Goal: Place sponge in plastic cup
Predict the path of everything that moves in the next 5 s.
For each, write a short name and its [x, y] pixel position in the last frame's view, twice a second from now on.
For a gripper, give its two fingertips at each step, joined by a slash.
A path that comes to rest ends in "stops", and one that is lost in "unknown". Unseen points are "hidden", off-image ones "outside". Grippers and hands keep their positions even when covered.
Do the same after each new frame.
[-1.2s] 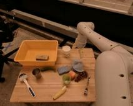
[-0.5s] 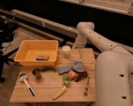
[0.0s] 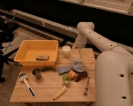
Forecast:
blue sponge: [64, 70] [64, 70] [64, 70] [64, 70] [64, 70] [64, 70] [64, 70] [64, 70] [63, 70] [64, 68] [65, 67]
robot's right gripper: [79, 58]/[72, 49] [79, 58]/[72, 49] [79, 58]/[72, 49] [73, 58]/[68, 48] [67, 60]/[61, 51] [65, 67]/[60, 57] [62, 69]/[57, 59] [64, 72]/[60, 62] [62, 72]/[59, 64] [61, 69]/[60, 67] [63, 66]/[62, 65]

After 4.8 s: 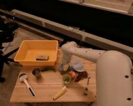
blue sponge: [65, 67] [66, 66] [62, 71] [62, 75] [64, 77] [66, 78] [67, 78] stops
green plastic cup: [66, 79] [66, 79] [66, 79] [67, 79] [67, 80] [68, 80] stops
robot's right gripper: [62, 67]/[62, 66] [62, 65]/[62, 65] [59, 69]/[59, 69] [59, 74]/[59, 73] [62, 76]/[62, 75] [63, 76]/[63, 76] [65, 76]/[64, 75] [66, 75]/[66, 74] [66, 74]/[66, 74] [66, 79]/[64, 71] [67, 82]/[63, 69]

